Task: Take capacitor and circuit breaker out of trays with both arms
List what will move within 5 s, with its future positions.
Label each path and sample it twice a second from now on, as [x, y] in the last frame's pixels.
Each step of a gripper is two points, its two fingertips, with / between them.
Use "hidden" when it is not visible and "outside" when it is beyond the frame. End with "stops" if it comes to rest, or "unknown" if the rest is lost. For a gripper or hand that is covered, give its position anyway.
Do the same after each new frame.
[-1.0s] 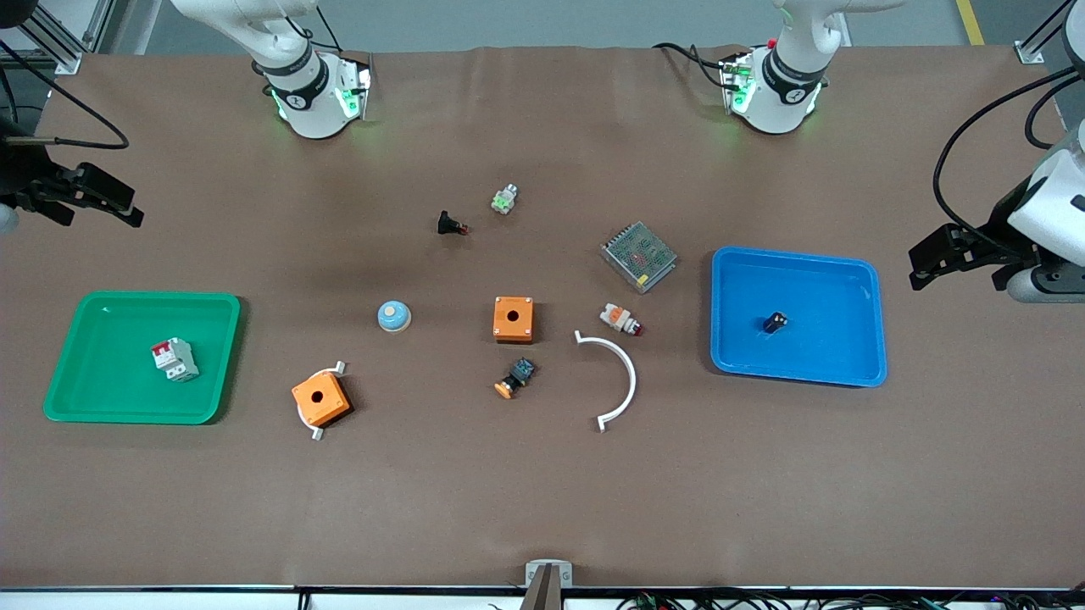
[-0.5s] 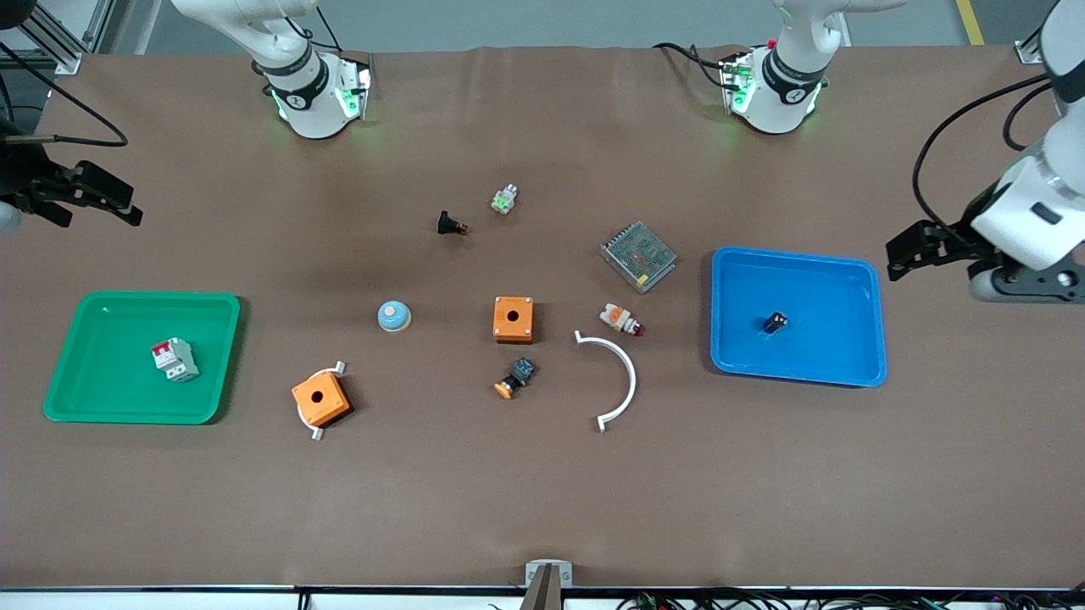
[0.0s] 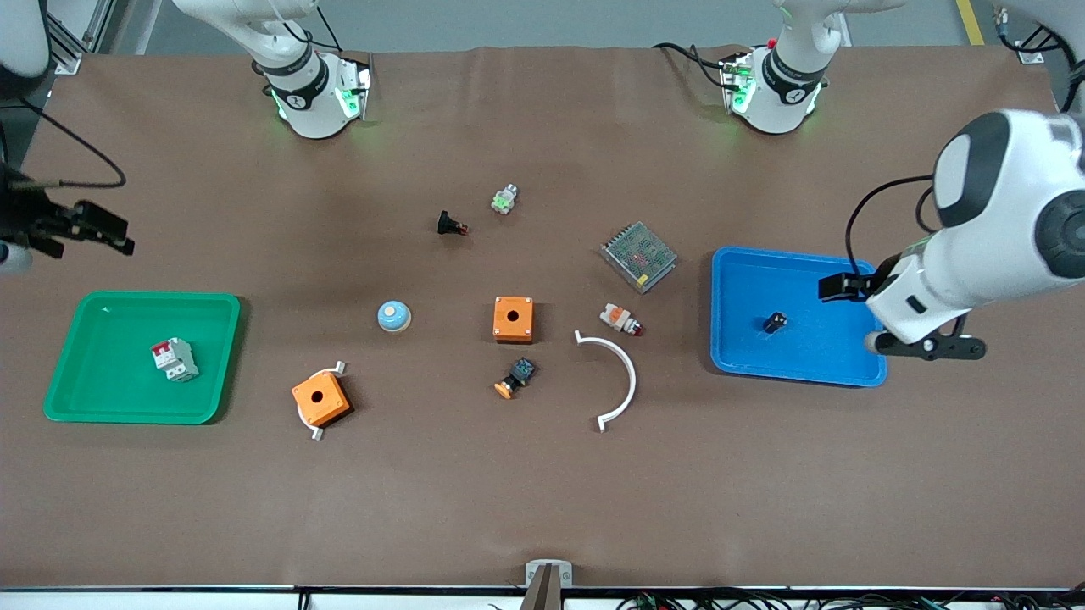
white and red circuit breaker: [175, 359] [175, 359] [175, 359] [175, 359] [178, 359] [218, 359] [337, 349] hidden hidden hidden [427, 351]
small black capacitor: [775, 322] [775, 322] [775, 322] [775, 322] [775, 322] hidden hidden hidden hidden hidden [578, 429]
robot's left gripper: [826, 298]/[885, 301] [777, 320]/[826, 324] [755, 319]/[798, 322] [757, 319]/[788, 321] [766, 329]/[783, 330] [735, 359]/[753, 360] [629, 379]/[646, 376] [580, 392]/[596, 388] [573, 402]/[594, 397] [564, 414]/[608, 402] [627, 422]/[674, 405]
robot's right gripper: [64, 253]/[129, 250] [86, 327]/[139, 316] [123, 357]/[166, 340] [153, 362]/[186, 345] [160, 364]/[179, 354] [204, 354]/[227, 346] [343, 335]/[366, 334] [407, 340]/[427, 341] [417, 345]/[436, 346] [404, 342]/[443, 344] [336, 319]/[388, 324]

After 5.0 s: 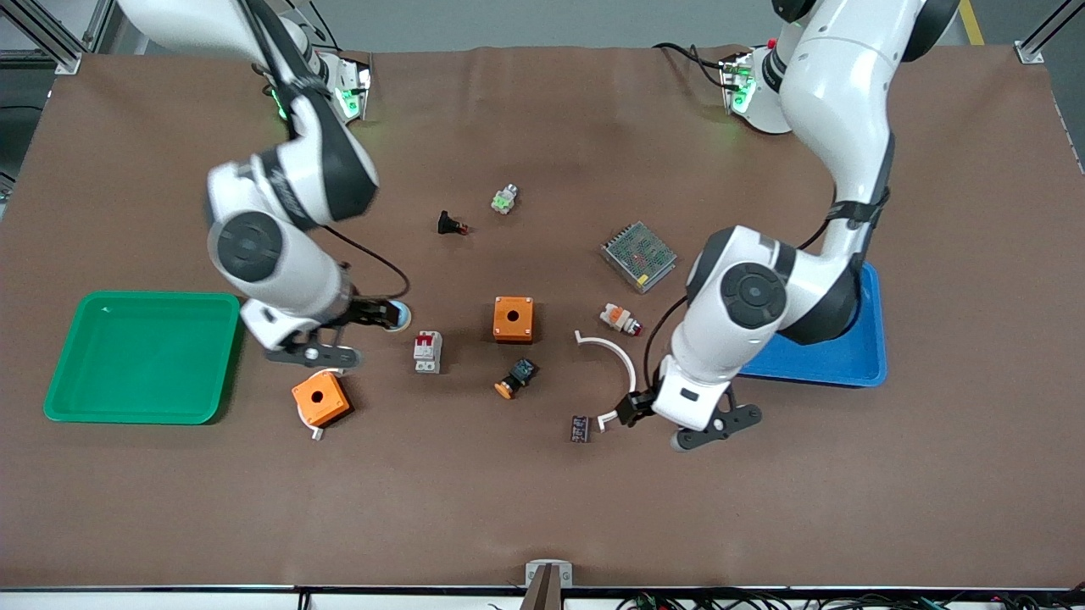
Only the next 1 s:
robot's left gripper: [627, 422]/[674, 405] [719, 395]/[774, 382] [799, 366]/[857, 358]
robot's right gripper: [336, 319]/[388, 324] [180, 287]/[241, 287] [79, 266]/[144, 263]

